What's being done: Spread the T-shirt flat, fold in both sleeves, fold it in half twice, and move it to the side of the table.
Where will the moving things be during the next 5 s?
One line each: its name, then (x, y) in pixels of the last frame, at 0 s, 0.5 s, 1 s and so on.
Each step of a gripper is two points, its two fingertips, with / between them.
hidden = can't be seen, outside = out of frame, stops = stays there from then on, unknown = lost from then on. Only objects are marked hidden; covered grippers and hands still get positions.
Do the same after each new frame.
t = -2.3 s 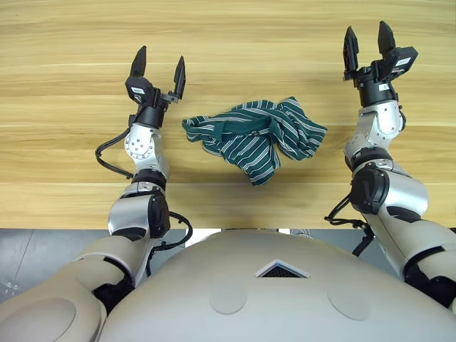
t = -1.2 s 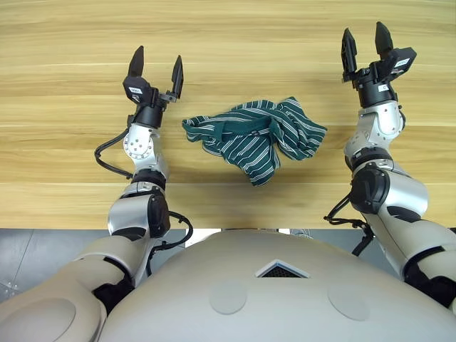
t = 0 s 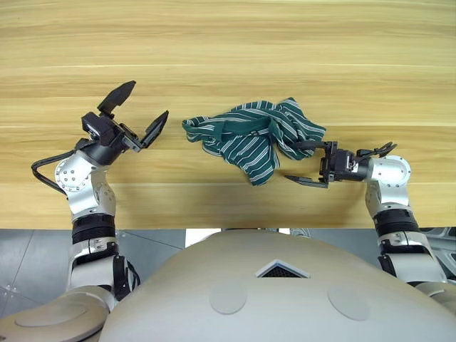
green striped T-shirt: (258, 136) (258, 136) (256, 135) (256, 135) (255, 135) (251, 135) (234, 7) (229, 11) (240, 11) (232, 40) (237, 102)
left gripper: (135, 81)/(168, 110) (141, 84)/(174, 114) (159, 106)/(183, 142) (186, 108)/(194, 135) (196, 128)/(195, 136) (193, 128)/(192, 132) outside outside outside (179, 77)/(177, 84) (187, 158)/(187, 163)
right gripper: (291, 145)/(284, 176) (296, 145)/(294, 155) (302, 138)/(299, 146) (299, 136)/(296, 145) (296, 137)/(293, 145) (299, 124)/(296, 131) outside outside outside (328, 57)/(328, 62) (323, 124)/(323, 129)

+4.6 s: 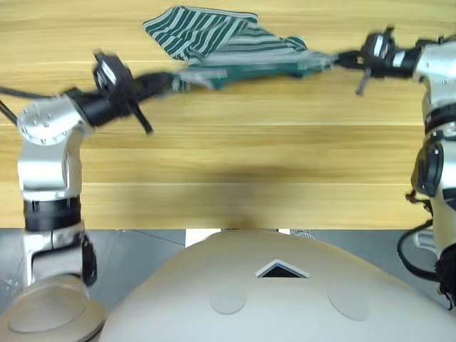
green striped T-shirt: (229, 48) (239, 116) (252, 128) (251, 130) (251, 130) (251, 130) (252, 130) (254, 129) (260, 128) stops
left gripper: (179, 77)/(177, 84) (189, 179)/(189, 182) (185, 182)/(184, 188) (145, 153)/(159, 173) (138, 158)/(155, 164) (156, 148)/(170, 152) (165, 137)/(172, 141) (182, 133)/(185, 136) (236, 150)/(241, 154) (239, 147)/(249, 157) (219, 134)/(232, 152)
right gripper: (328, 57)/(328, 62) (322, 140)/(322, 145) (326, 181)/(320, 194) (311, 135)/(310, 162) (278, 137)/(279, 163) (269, 139)/(271, 165) (269, 139)/(270, 164) (268, 138)/(270, 163) (268, 137)/(269, 162) (269, 135)/(269, 158) (341, 118)/(327, 140)

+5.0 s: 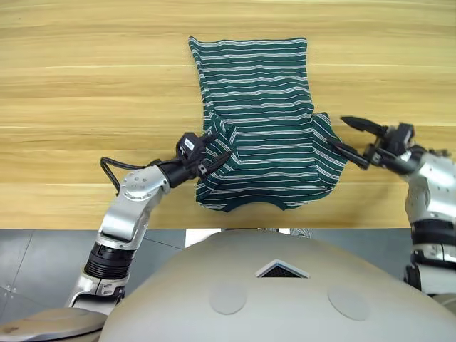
left gripper: (219, 134)/(232, 152) (214, 148)/(227, 163) (212, 153)/(225, 168) (211, 154)/(225, 169) (210, 155)/(223, 170) (211, 156)/(224, 171) (212, 156)/(224, 171) (214, 156)/(227, 171) (217, 155)/(230, 172) stops
right gripper: (341, 118)/(327, 140) (343, 132)/(331, 147) (343, 134)/(329, 152) (342, 138)/(329, 157) (341, 148)/(331, 162) (334, 154)/(327, 163) (323, 157)/(319, 161) (325, 145)/(321, 149) (328, 133)/(323, 138) (295, 154)/(294, 160) (305, 140)/(300, 151)

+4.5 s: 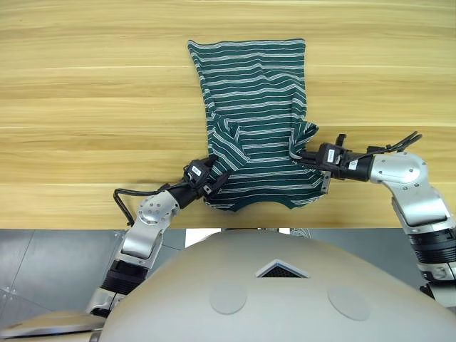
left gripper: (219, 155)/(232, 172) (219, 155)/(232, 172) (220, 155)/(233, 172) (221, 155)/(234, 172) (221, 155)/(234, 172) (221, 156)/(234, 172) (222, 157)/(234, 173) (210, 160)/(213, 164) (189, 164)/(178, 148) (183, 172)/(171, 148) (191, 179)/(185, 159)
right gripper: (295, 154)/(294, 160) (305, 140)/(300, 151) (314, 126)/(307, 142) (324, 112)/(314, 133) (313, 112)/(305, 134) (301, 111)/(295, 132) (288, 107)/(282, 127) (288, 126)/(284, 130) (299, 161)/(298, 140) (297, 173)/(293, 141) (292, 172)/(286, 147)

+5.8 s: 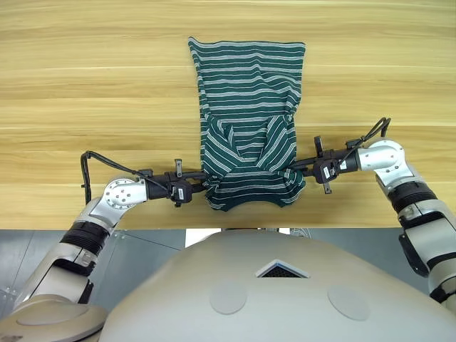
green striped T-shirt: (250, 122) (254, 121) (255, 112) (252, 98) (252, 93) (252, 93) (252, 92) (250, 93) (251, 91) (244, 125) (298, 132)
left gripper: (212, 185)/(209, 175) (208, 160)/(206, 150) (203, 121)/(203, 118) (199, 83)/(203, 88) (196, 74)/(204, 78) (180, 68)/(200, 68) (140, 46)/(169, 42) (123, 36)/(163, 38) (129, 41)/(169, 44) (128, 40)/(170, 46) (138, 36)/(180, 42)
right gripper: (291, 175)/(288, 166) (303, 148)/(305, 152) (307, 110)/(310, 120) (301, 74)/(300, 84) (303, 65)/(299, 75) (313, 52)/(301, 62) (334, 28)/(317, 35) (278, 76)/(271, 102) (240, 93)/(233, 108) (244, 130)/(242, 150) (303, 96)/(299, 117)

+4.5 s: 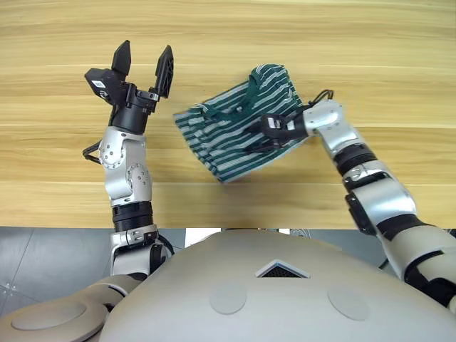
green striped T-shirt: (244, 125) (298, 132) (286, 126) (254, 126) (222, 133) stops
left gripper: (128, 40)/(170, 46) (138, 36)/(180, 42) (137, 36)/(179, 43) (140, 35)/(183, 49) (143, 38)/(189, 67) (151, 106)/(174, 113) (168, 173)/(165, 135) (180, 172)/(184, 139) (194, 171)/(202, 148) (194, 169)/(199, 154) (192, 173)/(195, 168)
right gripper: (244, 130)/(242, 150) (303, 96)/(299, 117) (286, 97)/(282, 116) (255, 91)/(252, 111) (237, 82)/(236, 107) (261, 132)/(258, 142) (254, 176)/(250, 160) (255, 169)/(252, 163) (256, 163)/(253, 158) (257, 162)/(254, 157) (260, 163)/(257, 156)

